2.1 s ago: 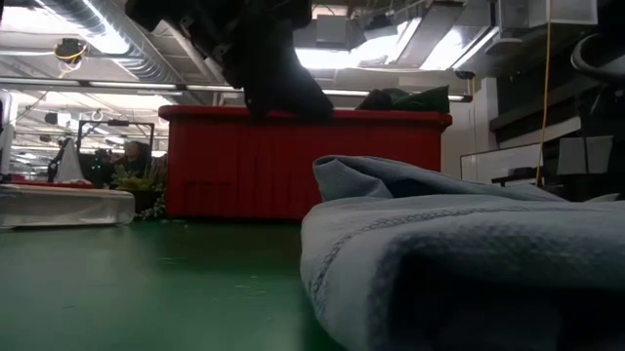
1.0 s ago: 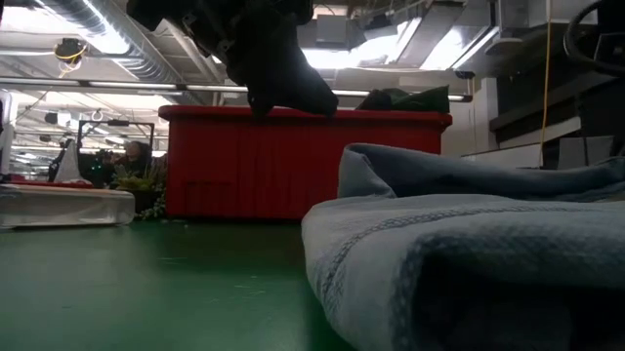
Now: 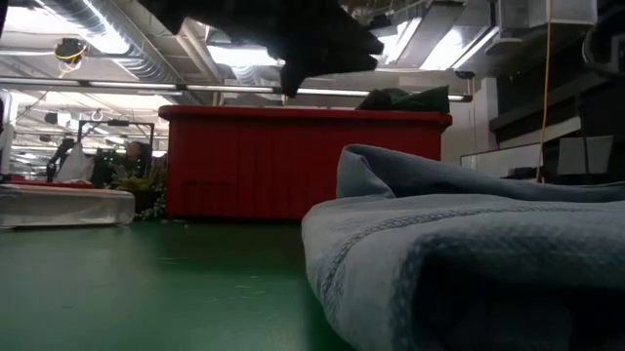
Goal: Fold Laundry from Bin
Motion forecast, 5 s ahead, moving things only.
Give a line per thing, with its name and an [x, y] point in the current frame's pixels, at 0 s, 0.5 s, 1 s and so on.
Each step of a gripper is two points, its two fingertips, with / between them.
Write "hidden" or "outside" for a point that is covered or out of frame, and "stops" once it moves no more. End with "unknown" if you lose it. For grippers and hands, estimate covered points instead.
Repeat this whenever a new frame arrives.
light blue jeans: [475, 254] [474, 257] [479, 263] [498, 253] [497, 254] [490, 259] [480, 258] [477, 258] stops
left gripper: [375, 66]/[383, 47] [379, 160]/[386, 151] [348, 215]/[356, 209] [375, 178]/[381, 171] [376, 188]/[383, 182] [354, 218]/[362, 212] [363, 159]/[370, 152] [353, 159]/[361, 153] [337, 180]/[345, 175] [322, 201]/[329, 196] [347, 174]/[353, 169]
right gripper: outside [550, 124]/[561, 128] [566, 198]/[579, 203] [564, 167]/[574, 177] [545, 166]/[554, 175] [576, 205]/[589, 209] [524, 155]/[535, 160] [513, 158]/[524, 163] [518, 180]/[530, 184] [523, 202]/[536, 204] [500, 170]/[512, 174]

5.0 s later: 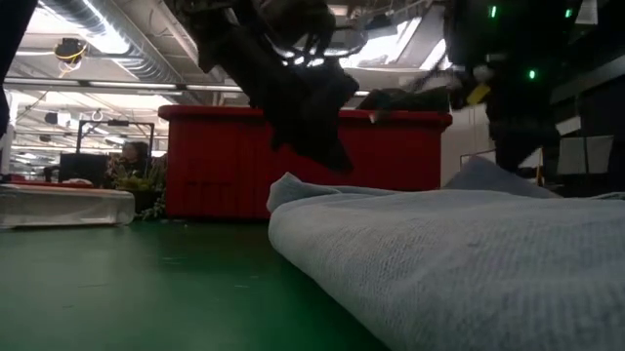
left gripper: [347, 174]/[353, 169] [353, 176]/[358, 171] [324, 224]/[332, 219] [331, 224]/[339, 219] [335, 223]/[343, 218] [339, 222]/[347, 217] [347, 204]/[354, 198] [353, 173]/[358, 167] [343, 174]/[349, 168] [318, 209]/[326, 205] [319, 209]/[327, 205]
right gripper: [500, 170]/[512, 174] [471, 179]/[478, 184] [494, 209]/[506, 213] [489, 167]/[496, 173] [501, 176]/[508, 181] [516, 198]/[526, 201] [503, 195]/[512, 199] [462, 161]/[469, 168] [448, 153]/[461, 163] [460, 212]/[481, 220] [456, 191]/[473, 202]

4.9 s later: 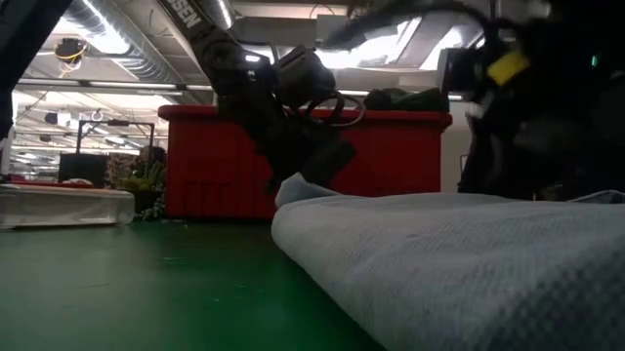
light blue jeans: [469, 263] [469, 263] [469, 263] [469, 263] [463, 252] [405, 241] [308, 255] stops
left gripper: [316, 209]/[324, 205] [336, 184]/[343, 180] [348, 143]/[354, 137] [332, 166]/[340, 160] [293, 218]/[304, 213] [249, 219]/[261, 215] [234, 205]/[248, 202] outside outside outside outside
right gripper: [455, 211]/[475, 218] [461, 141]/[475, 159] [479, 131]/[500, 143] [516, 172]/[543, 175] [533, 217]/[558, 221] [496, 212]/[516, 216] [457, 187]/[480, 189] [477, 90]/[525, 74] outside outside outside

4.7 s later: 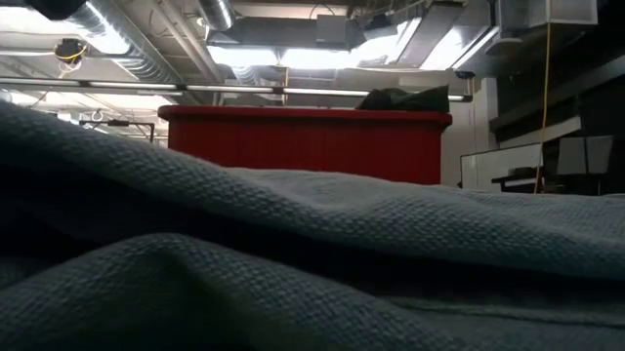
light blue jeans: [308, 255] [308, 255] [305, 256] [303, 256] [308, 266] [312, 266] [312, 266] [312, 266] [315, 175] [320, 129] [336, 128]

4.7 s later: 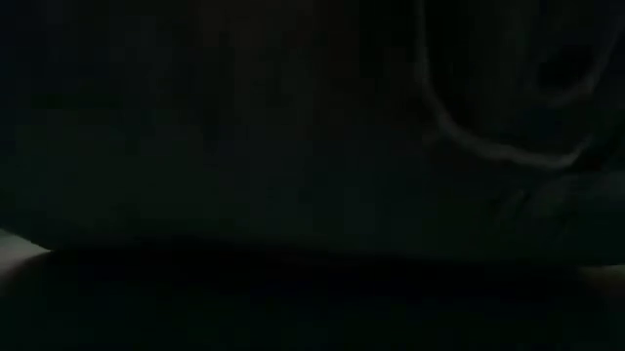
light blue jeans: [322, 127] [345, 128] [368, 130] [388, 135] [398, 153] [408, 170] [402, 189] [400, 193] [396, 203] stops
left gripper: outside outside outside [213, 69]/[227, 61] [245, 90]/[256, 83] [277, 111]/[285, 106] [288, 159]/[296, 153] [283, 170]/[295, 165] [275, 156]/[289, 156] [277, 123]/[287, 120] [271, 179]/[279, 176]
right gripper: outside outside outside outside outside [463, 123]/[477, 127] [450, 156]/[466, 159] [439, 164]/[457, 167] [428, 166]/[439, 166] [457, 149]/[473, 163] [420, 172]/[432, 175]

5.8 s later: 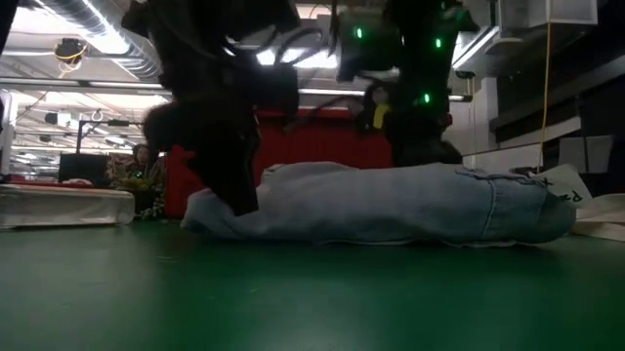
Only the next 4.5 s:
light blue jeans: [387, 205] [379, 207] [356, 207] [354, 208] [359, 209] [369, 209] [379, 209] [384, 211] [379, 214] [368, 209]
left gripper: [240, 215]/[258, 210] [211, 138]/[223, 133] [240, 116]/[250, 111] [237, 157]/[248, 153] [226, 197]/[238, 194] [215, 171]/[227, 167] [204, 144]/[216, 140] [188, 155]/[201, 151] [166, 207]/[182, 201] [146, 189]/[162, 185]
right gripper: [400, 199]/[414, 202] [402, 199]/[418, 202] [409, 188]/[433, 191] [431, 188]/[454, 192] [449, 186]/[470, 191] [438, 160]/[459, 168] [427, 134]/[448, 146] [429, 143]/[454, 154] [446, 186]/[478, 191] [442, 158]/[478, 164]

